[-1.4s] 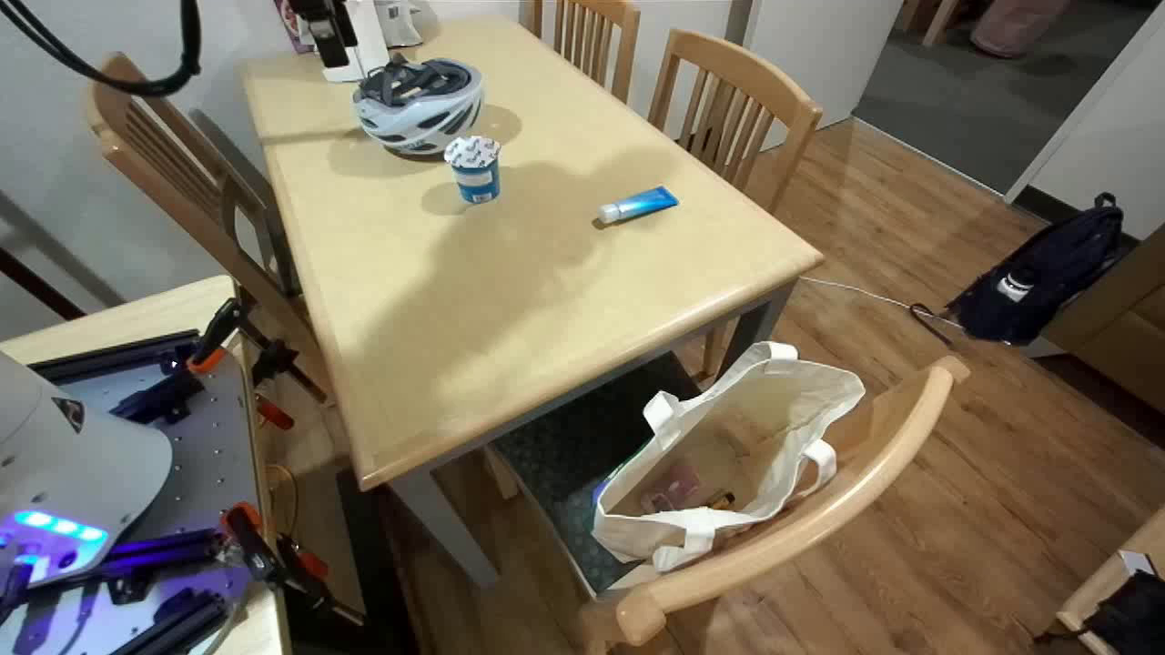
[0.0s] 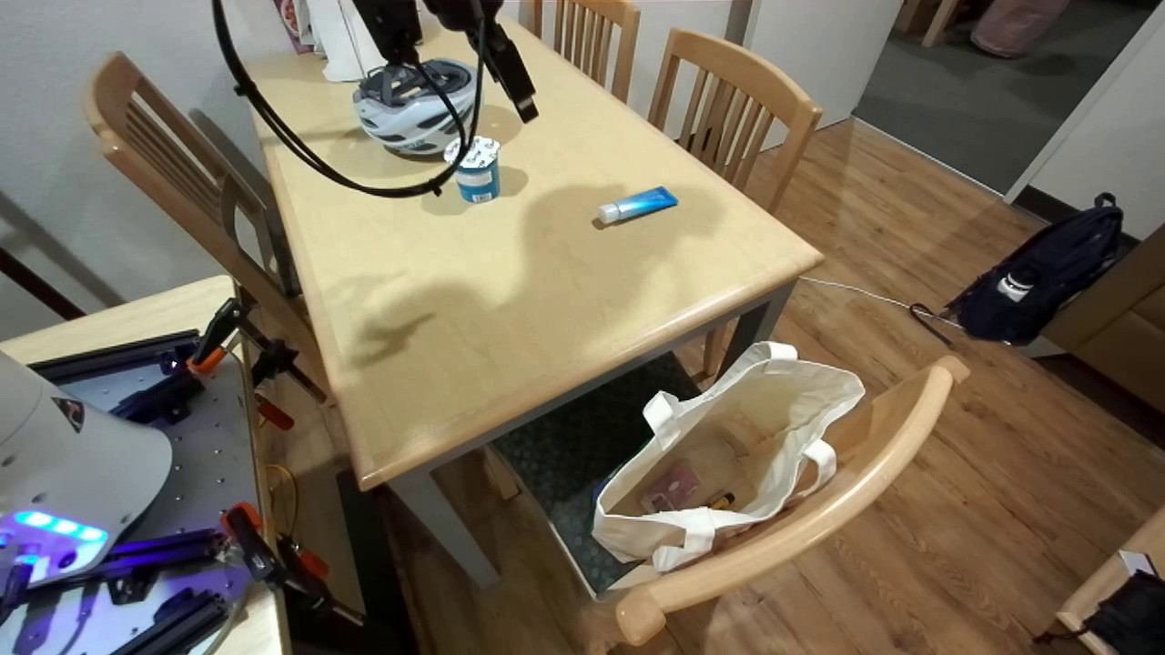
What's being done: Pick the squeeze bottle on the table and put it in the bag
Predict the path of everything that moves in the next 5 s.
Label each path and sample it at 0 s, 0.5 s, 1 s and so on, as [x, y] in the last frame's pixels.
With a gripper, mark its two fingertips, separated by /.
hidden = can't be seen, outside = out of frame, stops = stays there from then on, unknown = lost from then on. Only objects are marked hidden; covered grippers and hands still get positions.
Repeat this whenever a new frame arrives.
gripper: [528, 116]/[502, 79] [520, 125]/[489, 88] [530, 113]/[491, 76] [557, 137]/[519, 111] [656, 135]/[612, 119] [650, 138]/[607, 119] [644, 162]/[602, 137] [627, 172]/[585, 147] [633, 186]/[593, 162] [634, 193]/[597, 171] [630, 215]/[600, 193]

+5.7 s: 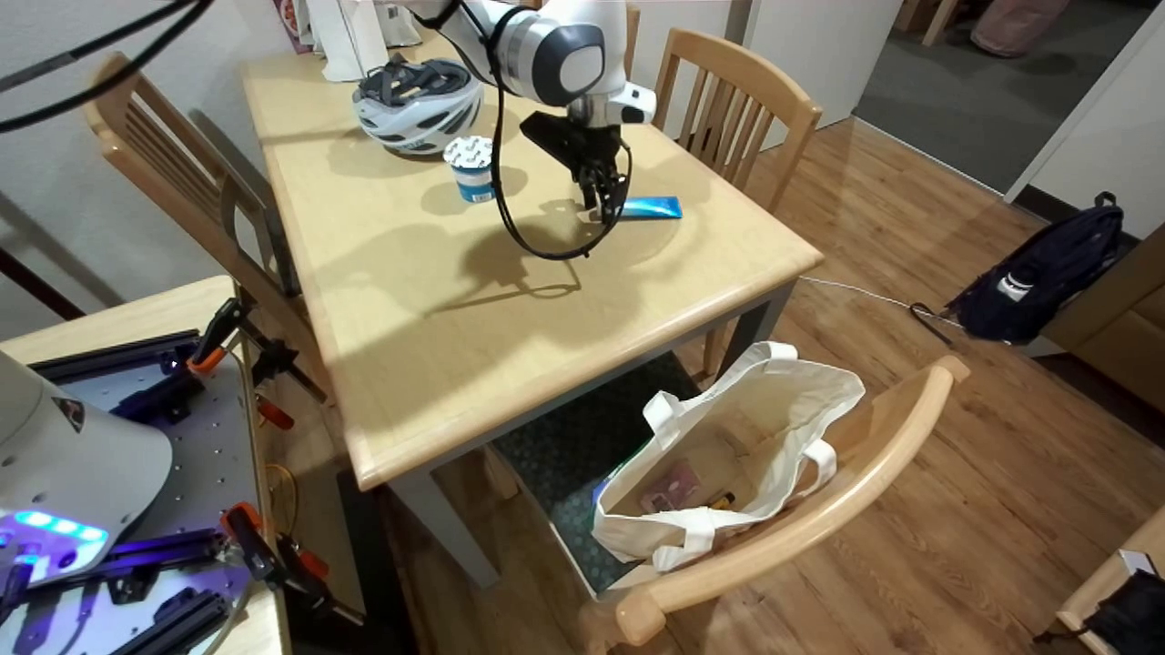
gripper: [607, 222]/[592, 209] [605, 219]/[595, 211] [609, 221]/[596, 210] [609, 223]/[583, 202] [619, 205]/[587, 189] [666, 188]/[620, 179] [660, 193]/[613, 184] [652, 211]/[605, 203] [648, 230]/[601, 221] [647, 235]/[615, 228] [650, 233]/[629, 228]

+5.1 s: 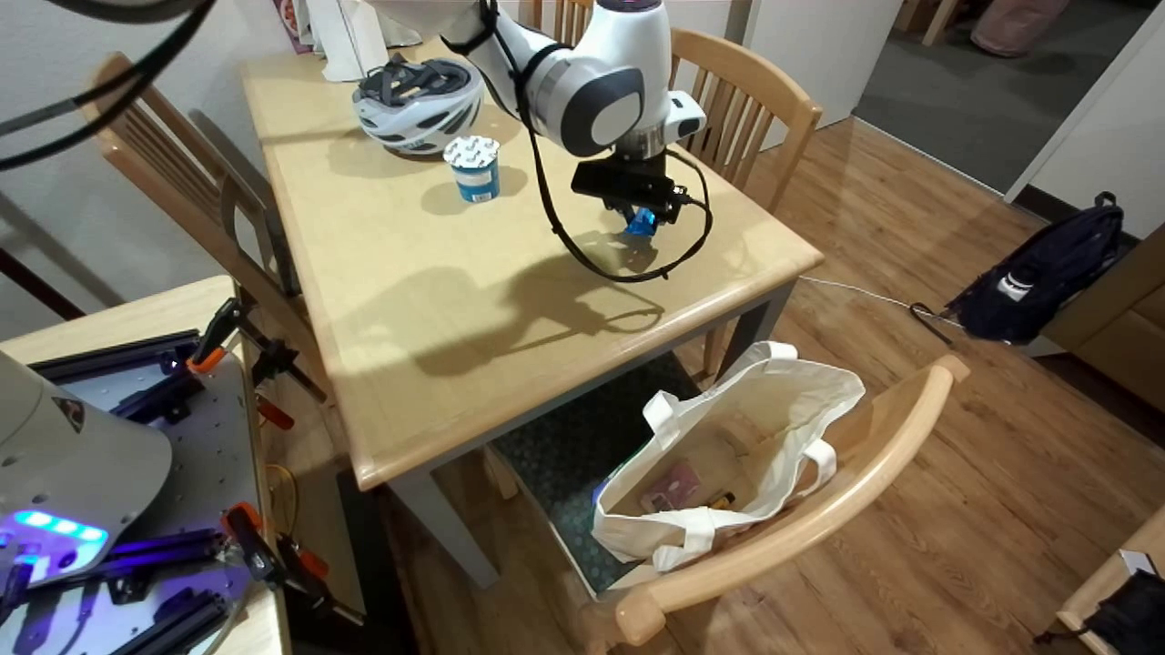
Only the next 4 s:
blue squeeze tube with white cap: [650, 204] [704, 198] [723, 195] [758, 219] [805, 331] [797, 401] [727, 403] [673, 424] [666, 477]
gripper: [654, 233]/[634, 228] [703, 229]/[685, 221] [694, 226]/[681, 214] [708, 239]/[696, 226] [804, 394]/[792, 368] [747, 425]/[737, 397] [679, 424]/[668, 397] [636, 447]/[626, 420] [637, 502]/[628, 468]

